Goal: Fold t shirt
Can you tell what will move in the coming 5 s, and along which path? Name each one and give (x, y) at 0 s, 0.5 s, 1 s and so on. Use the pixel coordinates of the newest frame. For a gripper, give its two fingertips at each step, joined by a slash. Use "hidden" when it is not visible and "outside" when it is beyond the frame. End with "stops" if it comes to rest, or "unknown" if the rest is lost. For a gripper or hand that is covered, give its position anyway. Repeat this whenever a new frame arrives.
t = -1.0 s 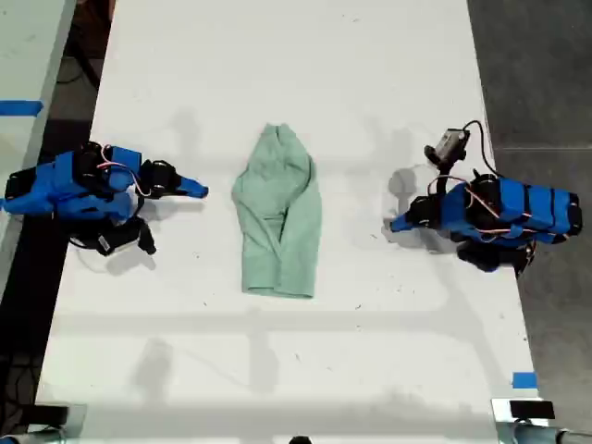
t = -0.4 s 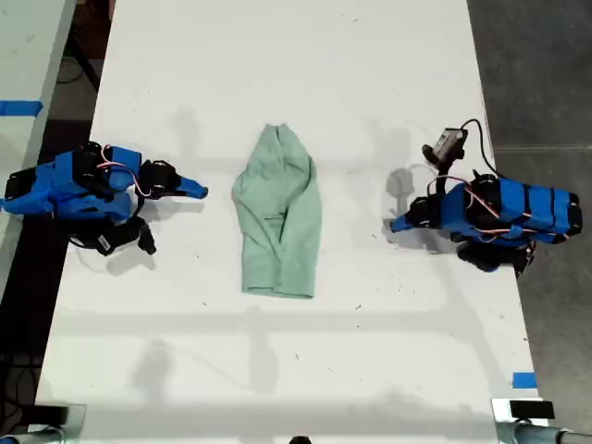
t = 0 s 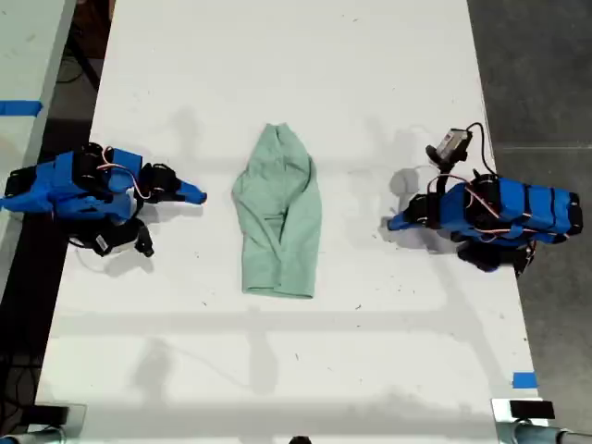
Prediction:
green t-shirt: (278, 214) (278, 214) (278, 214) (278, 225) (277, 219) (282, 203) (284, 197) stops
robot's left gripper: (205, 198)/(206, 198) (231, 244)/(240, 243) (255, 282)/(264, 283) (268, 311)/(268, 312) (270, 216)/(271, 216) (257, 144)/(272, 141) (224, 120)/(225, 120) (200, 186)/(200, 186) (208, 207)/(211, 205) stops
robot's right gripper: (393, 225)/(395, 225) (352, 243)/(366, 243) (306, 268)/(317, 267) (302, 295)/(303, 295) (282, 203)/(283, 203) (316, 148)/(337, 158) (372, 154)/(374, 155) (379, 198)/(380, 198) (386, 215)/(394, 217) (395, 230)/(408, 233) (395, 229)/(408, 232)

